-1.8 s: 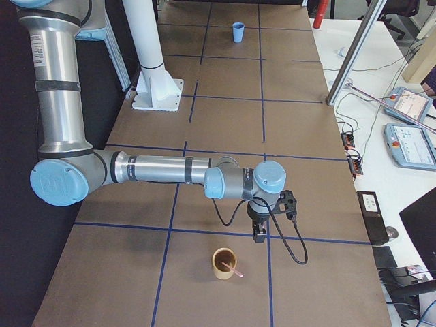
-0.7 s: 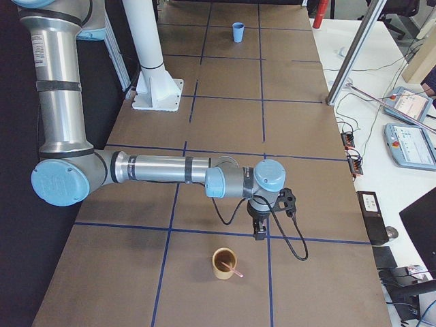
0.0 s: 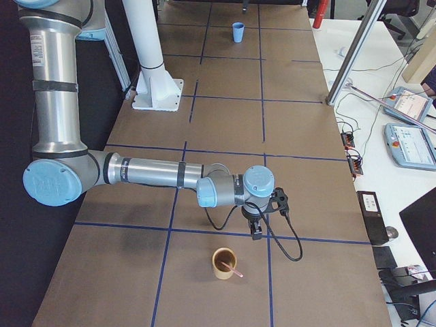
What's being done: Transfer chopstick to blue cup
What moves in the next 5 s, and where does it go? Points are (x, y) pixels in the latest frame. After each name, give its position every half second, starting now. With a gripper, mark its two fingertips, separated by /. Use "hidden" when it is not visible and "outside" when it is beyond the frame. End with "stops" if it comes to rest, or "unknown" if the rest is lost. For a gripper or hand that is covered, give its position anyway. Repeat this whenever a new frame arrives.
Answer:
blue cup: (238, 32) (238, 32) (238, 32) (238, 32) (239, 41) (239, 51) (239, 61) (236, 73) (234, 85) stops
robot's left gripper: (245, 10)/(243, 15) (243, 14)/(241, 19) (240, 21)/(238, 26) (240, 25)/(238, 30) (241, 28)/(240, 29) (245, 34)/(245, 35) (236, 65)/(236, 65) (237, 77)/(237, 78) (235, 81)/(235, 81) (235, 81)/(235, 83) (238, 71)/(238, 78)
robot's right gripper: (248, 211)/(254, 234) (247, 210)/(252, 233) (247, 210)/(252, 233) (246, 211)/(251, 234) (246, 211)/(251, 234) (246, 210)/(251, 234) (246, 210)/(251, 233) (245, 208)/(250, 232) (245, 208)/(250, 232) (245, 208)/(251, 231) (238, 219)/(242, 244)

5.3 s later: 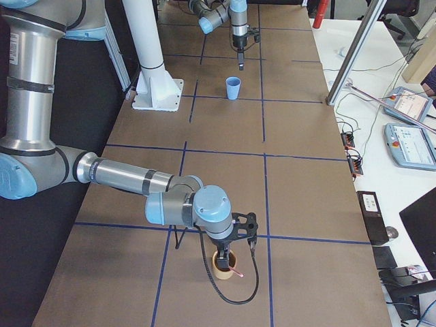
pink chopstick: (232, 269) (232, 269) (232, 269) (232, 269) (231, 268) (230, 266) (229, 264) (232, 252) (247, 218) (260, 170) (263, 128)
robot's left gripper: (242, 65)/(242, 71) (244, 59)/(244, 66) (243, 58)/(243, 64) (243, 57)/(243, 64) (242, 56)/(242, 62) (242, 56)/(242, 62) (242, 56)/(242, 62) (242, 56)/(243, 62) (243, 55)/(244, 61) (248, 50)/(249, 55) (254, 44)/(254, 50)
robot's right gripper: (227, 233)/(227, 260) (223, 249)/(215, 276) (233, 263)/(220, 288) (238, 262)/(227, 285) (246, 260)/(237, 278) (242, 268)/(241, 270) (234, 262)/(233, 265) (243, 260)/(242, 263) (259, 224)/(259, 227) (273, 169)/(272, 171) (277, 110)/(276, 111)

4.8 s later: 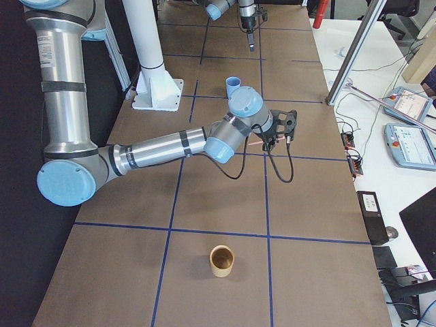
pink chopstick: (266, 141) (260, 115) (254, 88) (251, 75) hidden hidden hidden hidden hidden (237, 84) (237, 84)
robot's left gripper: (252, 46)/(252, 52) (255, 42)/(255, 48) (257, 39)/(257, 46) (257, 39)/(257, 46) (257, 39)/(257, 46) (257, 39)/(256, 46) (257, 39)/(257, 46) (260, 31)/(257, 39) (266, 11)/(261, 18) outside/(263, 0) outside
robot's right gripper: (277, 139)/(277, 141) (273, 89)/(272, 90) (261, 72)/(261, 74) (258, 75)/(258, 77) (251, 80)/(251, 81) (246, 81)/(245, 84) (246, 71)/(242, 87) (250, 104)/(247, 120) (261, 161)/(262, 179) (262, 213)/(267, 236) (252, 235)/(260, 261)

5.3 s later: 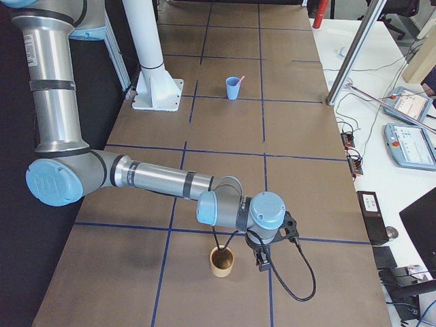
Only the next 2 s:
robot's right gripper: (250, 237)/(259, 263) (250, 229)/(260, 254) (256, 216)/(264, 240) (255, 212)/(263, 236) (255, 213)/(263, 236)

